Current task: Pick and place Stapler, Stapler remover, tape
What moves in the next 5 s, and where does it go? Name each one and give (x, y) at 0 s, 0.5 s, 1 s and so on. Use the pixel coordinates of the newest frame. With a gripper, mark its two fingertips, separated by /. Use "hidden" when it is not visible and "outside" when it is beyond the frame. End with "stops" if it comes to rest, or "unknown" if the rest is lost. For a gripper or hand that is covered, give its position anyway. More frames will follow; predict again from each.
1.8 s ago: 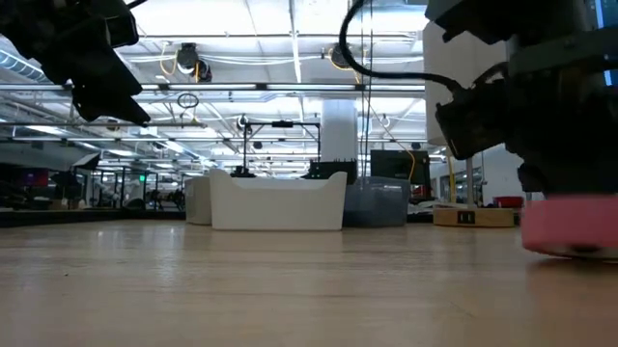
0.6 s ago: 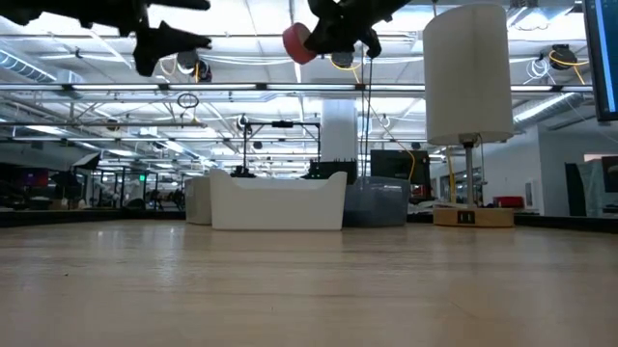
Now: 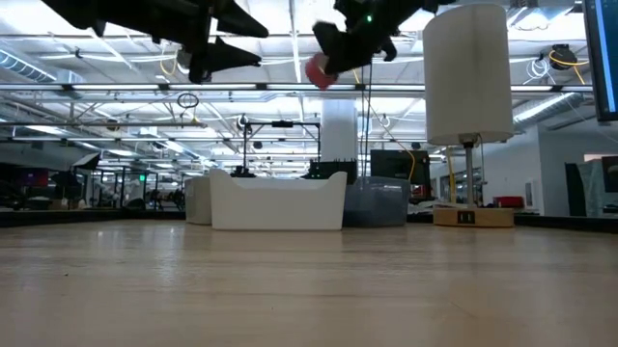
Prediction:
pink tape roll: (322, 70) (346, 140) (361, 178) (372, 194) (374, 200) stops
robot's left gripper: (262, 56)/(269, 31) (262, 61)/(270, 37) (261, 66)/(269, 43) (259, 73)/(267, 52) (258, 76)/(267, 54) (259, 76)/(267, 53) (254, 89)/(260, 66) (247, 100)/(249, 77) (247, 100)/(248, 78) (244, 105)/(245, 83) (243, 106)/(244, 85)
robot's right gripper: (328, 78)/(330, 78) (347, 145)/(349, 144) (378, 189)/(380, 187) (380, 198)/(383, 197) (377, 200)/(381, 199) (373, 199)/(381, 197) (352, 130)/(359, 133) (486, 51)/(489, 59) outside outside outside

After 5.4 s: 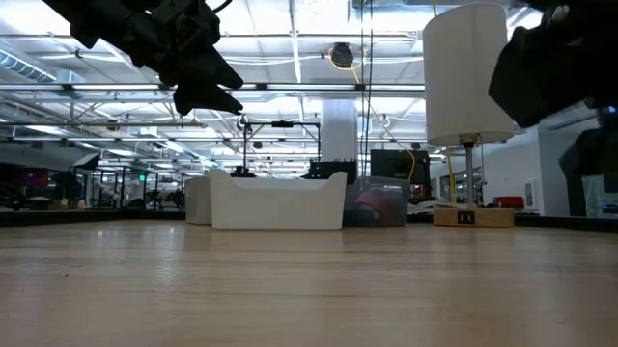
red tape roll: hidden hidden hidden hidden (330, 116) (338, 149) (346, 182) (350, 197) (351, 202) stops
robot's left gripper: (243, 107)/(244, 86) (243, 107)/(244, 86) (243, 107)/(244, 85) (242, 107)/(245, 84) (246, 101)/(250, 75) (247, 99)/(250, 72) (247, 98)/(250, 72) (246, 96)/(248, 68) (241, 95)/(241, 65) (209, 119)/(203, 92) (210, 114)/(199, 89)
robot's right gripper: outside outside (471, 149)/(470, 156) (336, 83)/(338, 85) (338, 126)/(341, 126) (350, 171)/(353, 170) (359, 184)/(362, 183) (346, 190)/(353, 188) (328, 170)/(338, 171) (354, 98)/(359, 106) outside

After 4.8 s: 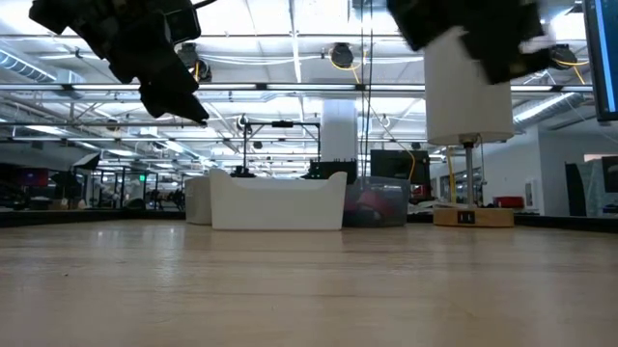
dark staple remover: hidden hidden hidden hidden hidden hidden hidden (306, 57) (307, 86) (308, 134) (309, 182)
robot's left gripper: (208, 116)/(198, 91) (210, 114)/(199, 90) (210, 113)/(199, 90) (210, 113)/(199, 90) (210, 113)/(199, 90) (210, 113)/(198, 90) (209, 113)/(197, 89) (190, 124)/(181, 101) (171, 86)/(167, 61) (167, 80)/(162, 52) (168, 79)/(164, 52)
robot's right gripper: (471, 82)/(476, 91) outside outside outside outside outside (546, 157)/(546, 157) (327, 77)/(327, 77) (298, 93)/(298, 93) (312, 172)/(312, 172) (323, 187)/(323, 187)

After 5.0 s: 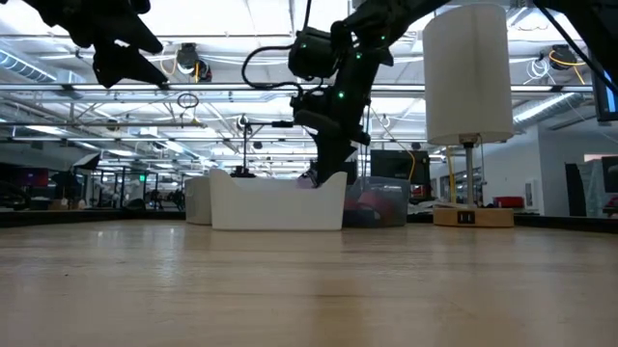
robot's left gripper: (168, 79)/(164, 52) (174, 71)/(170, 43) (174, 71)/(170, 41) (166, 67)/(159, 31) (75, 115)/(46, 73) outside outside outside outside outside outside
robot's right gripper: (323, 187)/(323, 187) (314, 201)/(314, 201) (313, 205)/(314, 205) (305, 192)/(310, 194) (294, 91)/(298, 95) (347, 17)/(349, 24) (418, 2)/(419, 9) (459, 27)/(458, 37) (477, 56)/(476, 65) stops

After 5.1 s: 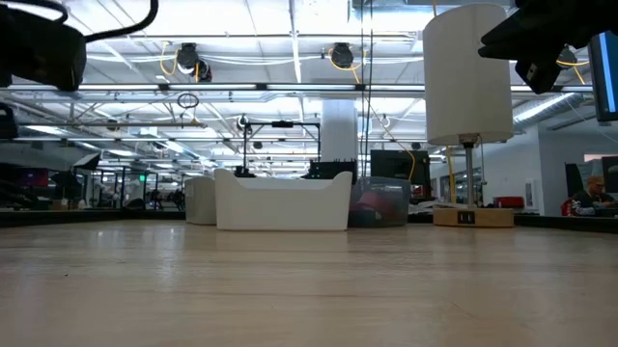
small grey stapler: hidden hidden hidden hidden (2, 220) (209, 92) (247, 110) (267, 159) hidden hidden hidden
robot's left gripper: outside outside outside outside outside (210, 105)/(212, 102) (249, 110)/(251, 108) (267, 158)/(269, 157) (266, 200)/(269, 199) (263, 196)/(273, 194) (270, 85)/(277, 73)
robot's right gripper: (479, 54)/(477, 63) (479, 53)/(477, 63) (477, 55)/(476, 64) (477, 55)/(476, 64) (477, 55)/(476, 64) (478, 55)/(476, 63) (499, 67)/(497, 74) (499, 42)/(495, 49) (504, 38)/(499, 46) (504, 38)/(499, 46) (518, 29)/(509, 38)

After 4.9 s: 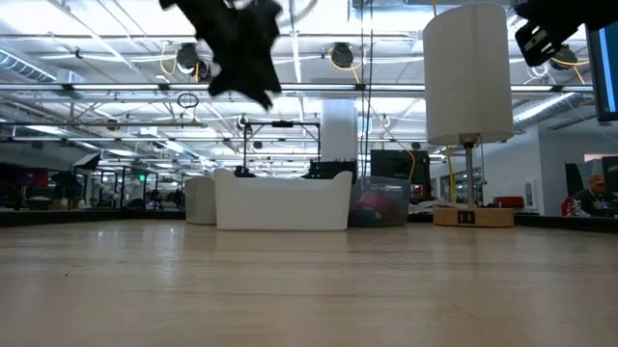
robot's left gripper: (273, 111)/(281, 101) (240, 52)/(245, 38) (193, 78)/(192, 60) (161, 93)/(157, 76) (139, 117)/(135, 105) (141, 134)/(139, 123) stops
robot's right gripper: (523, 13)/(514, 22) (534, 25)/(525, 35) (534, 68)/(526, 77) (522, 49)/(515, 58) (518, 63)/(511, 72) (507, 86)/(501, 95) (510, 106)/(503, 114) (542, 100)/(530, 109) (530, 77)/(520, 86) (529, 68)/(519, 77) (529, 67)/(519, 76)

